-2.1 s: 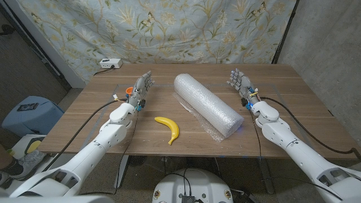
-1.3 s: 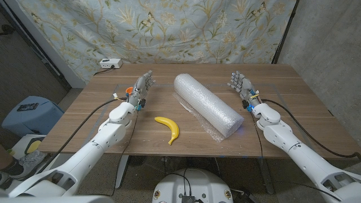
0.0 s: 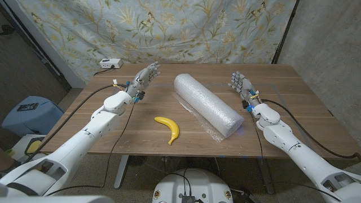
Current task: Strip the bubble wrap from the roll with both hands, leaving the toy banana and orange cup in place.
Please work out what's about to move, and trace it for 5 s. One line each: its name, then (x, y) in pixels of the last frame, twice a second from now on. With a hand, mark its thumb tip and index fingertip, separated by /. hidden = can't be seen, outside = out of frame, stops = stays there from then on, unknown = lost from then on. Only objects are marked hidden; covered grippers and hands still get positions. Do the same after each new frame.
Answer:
left hand: (157, 62)/(160, 65) (162, 58)/(164, 62) (168, 57)/(170, 57) (174, 57)/(176, 54) (180, 60)/(183, 53) (185, 64)/(189, 53) (188, 70)/(194, 56) (189, 75)/(197, 60) (187, 79)/(199, 64) (185, 81)/(200, 67) (184, 82)/(201, 70)
right hand: (238, 71)/(233, 74) (238, 71)/(233, 73) (238, 70)/(234, 72) (240, 69)/(235, 71) (241, 69)/(236, 71) (242, 69)/(237, 70) (243, 69)/(238, 71) (244, 69)/(239, 71) (244, 70)/(240, 72) (246, 71)/(241, 73) (247, 71)/(243, 73)

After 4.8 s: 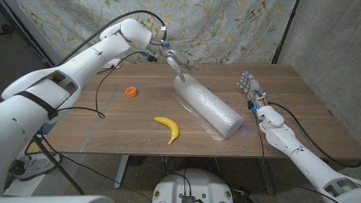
left hand: (184, 82)/(201, 69) (184, 83)/(202, 72) (184, 86)/(204, 77) (184, 89)/(205, 80) (187, 90)/(208, 83) (188, 91)/(209, 85) (191, 92)/(212, 85) (195, 93)/(215, 86) (194, 96)/(215, 89) (194, 99)/(214, 93) (194, 101)/(214, 95)
right hand: (246, 71)/(243, 73) (249, 72)/(245, 74) (249, 72)/(246, 74) (249, 72)/(245, 74) (249, 74)/(246, 77) (250, 74)/(246, 77) (249, 75)/(246, 78) (250, 76)/(246, 78) (251, 77)/(248, 80) (252, 78)/(249, 81) (253, 81)/(249, 83)

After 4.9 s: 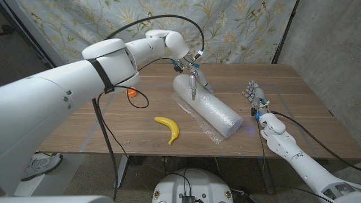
left hand: (193, 100)/(214, 95) (194, 101)/(215, 96) (193, 102)/(215, 98) (193, 103)/(215, 98) (193, 105)/(214, 99) (194, 107)/(215, 99) (194, 108)/(215, 100) (193, 108)/(214, 100) (192, 108)/(213, 100) (193, 109)/(210, 100) (193, 108)/(208, 100)

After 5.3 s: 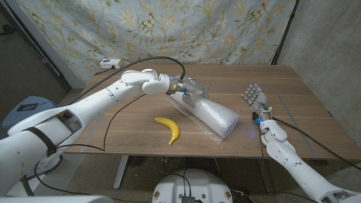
left hand: (193, 108)/(208, 100) (194, 108)/(208, 100) (195, 110)/(212, 99) (196, 110)/(213, 98) (196, 110)/(214, 98) (197, 109)/(215, 98) (198, 110)/(215, 98) (197, 109)/(214, 97) (196, 107)/(212, 96) (195, 107)/(210, 96) (193, 107)/(207, 95)
right hand: (256, 83)/(250, 85) (257, 83)/(252, 85) (258, 83)/(253, 85) (258, 83)/(253, 85) (259, 83)/(254, 85) (259, 83)/(254, 85) (260, 83)/(255, 85) (261, 83)/(256, 85) (260, 82)/(255, 84) (258, 79)/(254, 81) (256, 76)/(252, 78)

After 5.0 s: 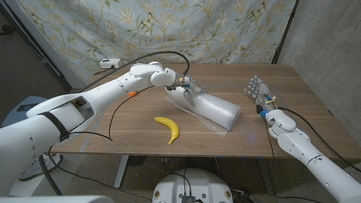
bubble wrap roll: (202, 104) (202, 104) (201, 104) (199, 103) (197, 101) (195, 99) (195, 97) (196, 94) (198, 91) (198, 87) (200, 84)
left hand: (193, 107)/(207, 95) (194, 107)/(207, 96) (194, 108)/(206, 96) (193, 107)/(205, 94) (193, 105)/(204, 92) (193, 103)/(202, 89) (194, 101)/(203, 86) (196, 97)/(203, 83) (198, 94)/(202, 79) (198, 90)/(202, 76) (199, 87)/(202, 72)
right hand: (256, 76)/(252, 78) (255, 71)/(251, 74) (253, 71)/(250, 74) (253, 73)/(249, 75) (252, 74)/(248, 76) (252, 75)/(248, 77) (252, 75)/(249, 78) (253, 73)/(250, 76) (254, 70)/(251, 73) stops

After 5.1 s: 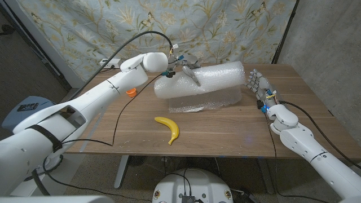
bubble wrap roll: (200, 83) (203, 79) (205, 75) (206, 73) (205, 70) (205, 68) (205, 66) (204, 66) (204, 67) (205, 69) (206, 71)
left hand: (200, 86)/(202, 72) (202, 81)/(203, 66) (204, 78)/(203, 63) (204, 75)/(202, 60) (205, 71)/(201, 58) (205, 68)/(200, 57) (205, 66)/(198, 56) (204, 65)/(197, 56) (204, 65)/(197, 58) (204, 67)/(198, 59) (205, 68)/(199, 61)
right hand: (254, 69)/(251, 72) (254, 70)/(251, 73) (254, 71)/(251, 74) (254, 72)/(250, 75) (253, 74)/(250, 77) (252, 76)/(249, 79) (251, 77)/(248, 80) (250, 77)/(246, 81) (248, 74)/(243, 80) (246, 74)/(242, 80) (245, 73)/(240, 80)

